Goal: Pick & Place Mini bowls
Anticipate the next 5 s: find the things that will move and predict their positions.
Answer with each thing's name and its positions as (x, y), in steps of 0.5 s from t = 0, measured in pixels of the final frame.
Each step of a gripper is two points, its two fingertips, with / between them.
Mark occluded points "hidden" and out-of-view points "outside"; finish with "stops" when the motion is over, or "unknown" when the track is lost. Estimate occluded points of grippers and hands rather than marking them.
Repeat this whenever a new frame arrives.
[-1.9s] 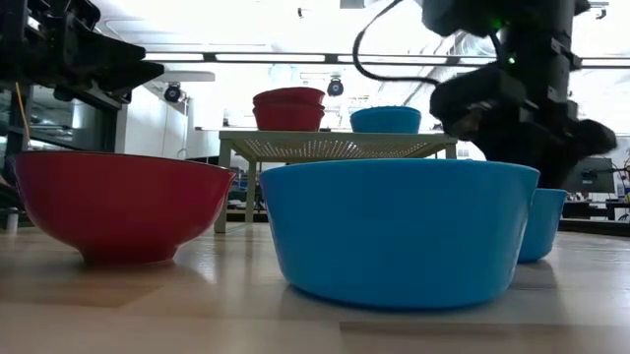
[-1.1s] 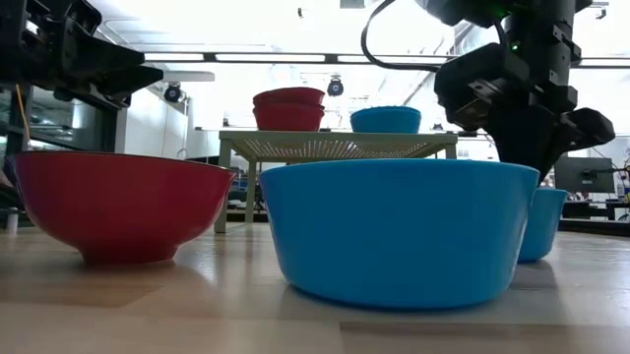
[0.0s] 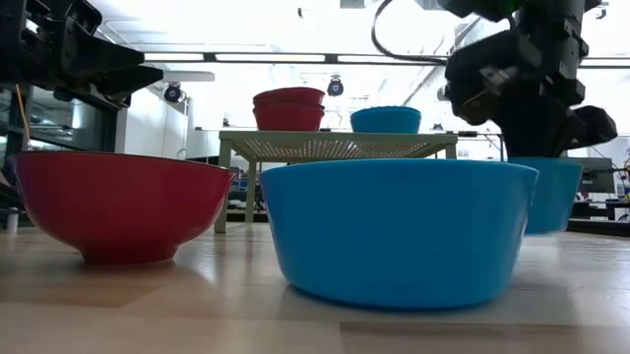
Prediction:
blue plastic bowl: (512, 195) (493, 125) (474, 76) (461, 58) (450, 63) (415, 72) (387, 91) (387, 103) (387, 107) (387, 110) (388, 115)
robot's right gripper: (522, 194)/(522, 194) (528, 137)/(528, 137) (494, 104)/(494, 104) (479, 70)/(479, 70) (468, 82)/(468, 82) (431, 79)/(431, 79) (402, 99)/(402, 99) (405, 108)/(405, 108) (411, 110)/(411, 110) (409, 113)/(409, 113) (408, 112)/(413, 115)

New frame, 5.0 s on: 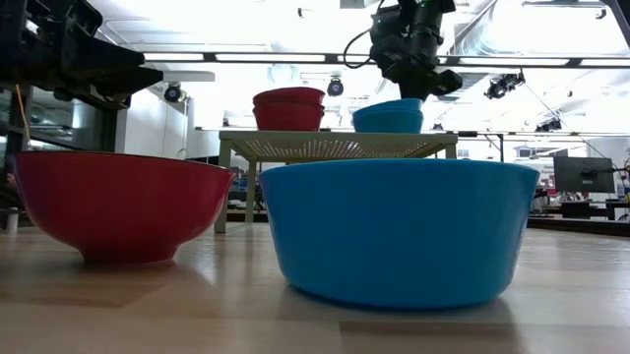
robot's right gripper: (408, 112)/(413, 115) (409, 100)/(418, 106) (414, 92)/(414, 92) (400, 98)/(400, 98) (397, 104)/(397, 104) (392, 77)/(392, 77) (426, 62)/(426, 62) (439, 98)/(439, 98) (439, 151)/(440, 151) (395, 175)/(418, 186) (389, 202)/(412, 211)

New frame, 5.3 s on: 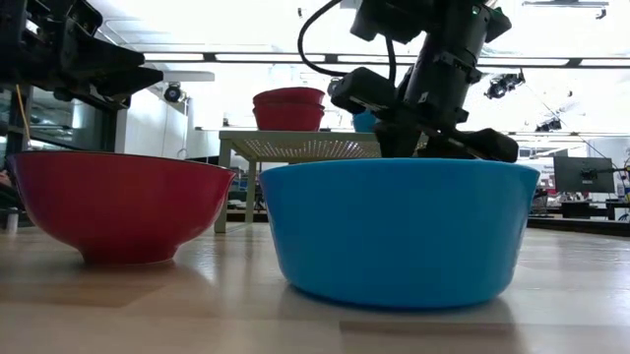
red bowl: hidden hidden hidden (347, 103) (331, 56) (317, 28) (312, 43) (304, 62) (298, 73) (297, 78) (295, 87)
robot's right gripper: (389, 204)/(408, 211) (396, 205)/(397, 206) (394, 181)/(394, 181) (389, 104)/(389, 104) (367, 43)/(367, 43) (333, 39)/(333, 39) (338, 53)/(338, 53) (324, 77)/(324, 77) (319, 87)/(319, 87) (323, 90)/(324, 90) (322, 88)/(324, 90)

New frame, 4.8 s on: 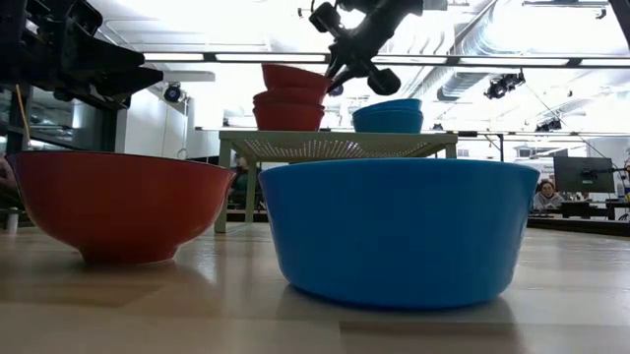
red bowl: (295, 85) (294, 88) (292, 88) (292, 89) (292, 91) stops
robot's right gripper: (322, 88)/(324, 90) (322, 88)/(324, 90) (320, 87)/(322, 89) (319, 91)/(321, 93) (320, 92)/(322, 94) (318, 89)/(325, 96) (309, 76)/(317, 87) (313, 61)/(318, 73) (330, 42)/(333, 54) (379, 38)/(378, 48) (396, 38)/(394, 49)

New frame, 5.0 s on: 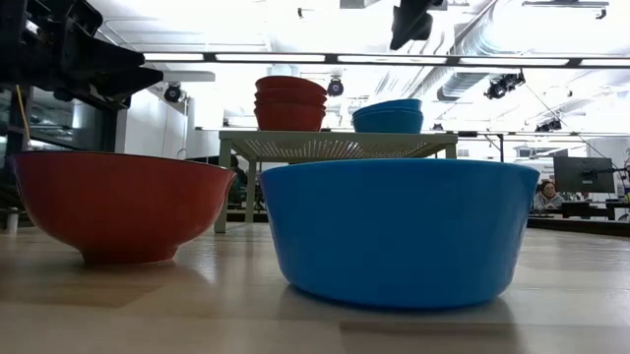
blue plastic bowl: (398, 231) (398, 231) (398, 231) (398, 231) (403, 230) (428, 224) (454, 217) (444, 112) (425, 54) (404, 67) (388, 68)
robot's right gripper: (396, 38)/(394, 49) (415, 32)/(415, 45) (472, 59)/(475, 71) (466, 121)/(479, 137) (441, 163)/(453, 178) (443, 200)/(452, 212) (452, 207)/(452, 208) (459, 103)/(459, 104) (439, 69)/(439, 69) (421, 75)/(421, 75) (403, 88)/(403, 88)

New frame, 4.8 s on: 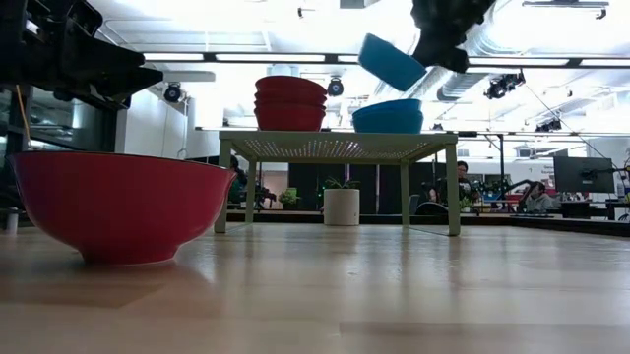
blue plastic bowl: (391, 64) (383, 73) (375, 83) (372, 85) (376, 88) (380, 100) (384, 92) (389, 86) (394, 93) (391, 100) (390, 110)
robot's right gripper: (406, 72)/(406, 72) (402, 97)/(402, 97) (399, 93)/(399, 93) (396, 92)/(396, 92) (400, 93)/(400, 93) (404, 103)/(404, 103) (399, 99)/(399, 99) (413, 94)/(413, 94) (416, 100)/(416, 100) (413, 105)/(413, 105) (414, 110)/(414, 110)

